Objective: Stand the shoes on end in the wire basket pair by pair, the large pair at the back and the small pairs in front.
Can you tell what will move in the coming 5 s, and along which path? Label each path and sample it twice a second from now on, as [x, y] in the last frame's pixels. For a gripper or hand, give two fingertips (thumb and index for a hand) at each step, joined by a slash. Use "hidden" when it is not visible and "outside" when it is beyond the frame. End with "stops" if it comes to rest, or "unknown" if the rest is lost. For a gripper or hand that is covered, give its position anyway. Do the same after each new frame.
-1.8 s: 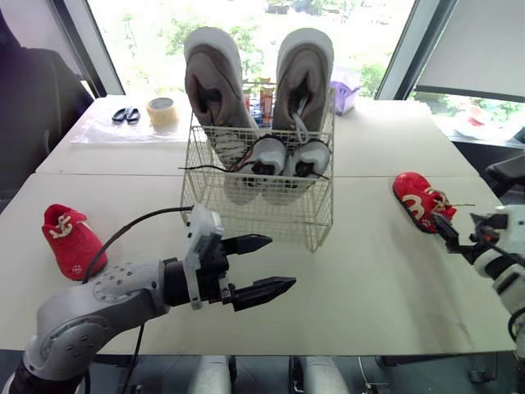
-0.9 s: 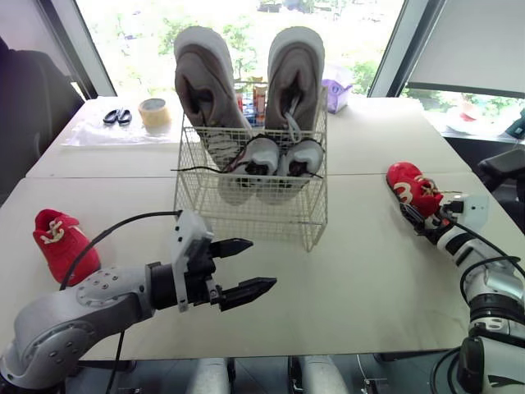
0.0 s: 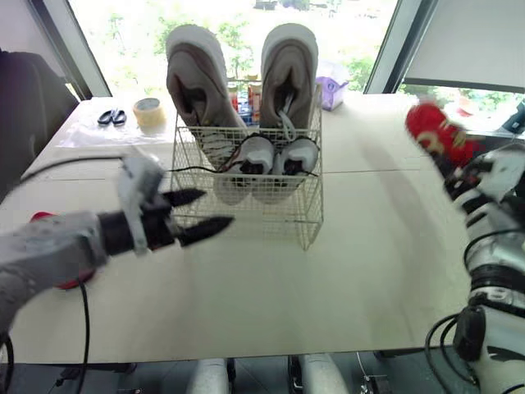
small red shoe with cream laces: [441, 136] hidden [304, 15] [295, 15] [286, 16] [279, 21] [280, 30] [301, 44] [319, 80] [319, 150] [298, 186]
left gripper: [206, 192]/[234, 219] [192, 45]/[195, 30] [209, 34]/[213, 10] [223, 30]/[228, 6] [237, 26]/[243, 3] [240, 31]/[244, 10] [239, 45]/[242, 26] [257, 70]/[259, 52] [235, 132]/[248, 127] [214, 194]/[237, 201] [215, 215]/[236, 225]
right gripper: [431, 154]/[457, 149] [402, 0]/[421, 0] [316, 46]/[340, 25] [341, 31]/[353, 29] [366, 15]/[365, 34] [349, 6]/[345, 35] [314, 1]/[313, 31] [323, 0]/[320, 16] [328, 64]/[334, 63] [330, 153]/[336, 135] [321, 192]/[324, 163]

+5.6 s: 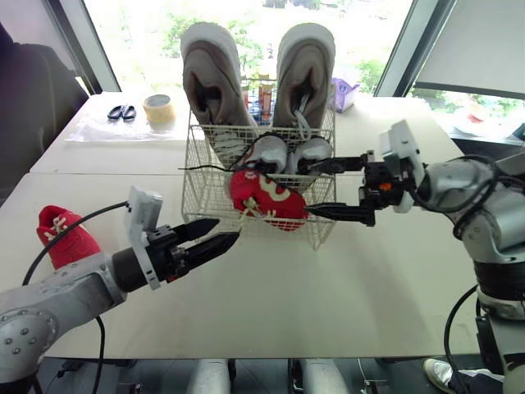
small red shoe with cream laces: [268, 199] [265, 199] [267, 199] [264, 199] [267, 199] [284, 195] [308, 196] stops
left gripper: [220, 221]/[240, 233] [194, 212]/[217, 229] [200, 208]/[221, 229] [211, 200]/[230, 224] [215, 198]/[231, 223] [226, 202]/[241, 227] [232, 198]/[245, 223] [234, 196]/[248, 222] [195, 202]/[207, 224] [145, 209]/[156, 228] [96, 216]/[104, 231]
right gripper: [304, 209]/[307, 167] [307, 181]/[312, 135] [259, 194]/[279, 148] [246, 207]/[270, 166] [260, 195]/[273, 180] [287, 188]/[297, 181] [321, 190]/[333, 184] [317, 205]/[346, 195] [311, 236]/[334, 213] [308, 270]/[316, 234] [305, 304]/[299, 254]

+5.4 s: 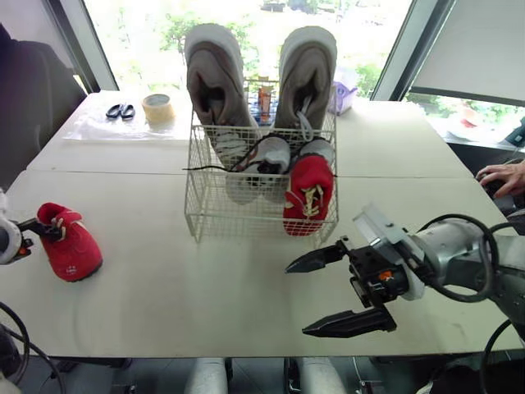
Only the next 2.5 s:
small red shoe with cream laces: [70, 242] [67, 231] [164, 149] [195, 146] [203, 167] [212, 188]
left gripper: [56, 222]/[63, 234] [57, 215]/[64, 225] [151, 131]/[155, 145] [175, 132]/[184, 147] [175, 160]/[192, 175] [176, 187]/[200, 202]
right gripper: [302, 331]/[285, 271] [300, 318]/[288, 261] [309, 297]/[298, 251] [313, 290]/[305, 248] [315, 287]/[311, 248] [317, 284]/[316, 247]
human hand: [495, 196]/[480, 183] outside [517, 202]/[509, 195] outside outside outside

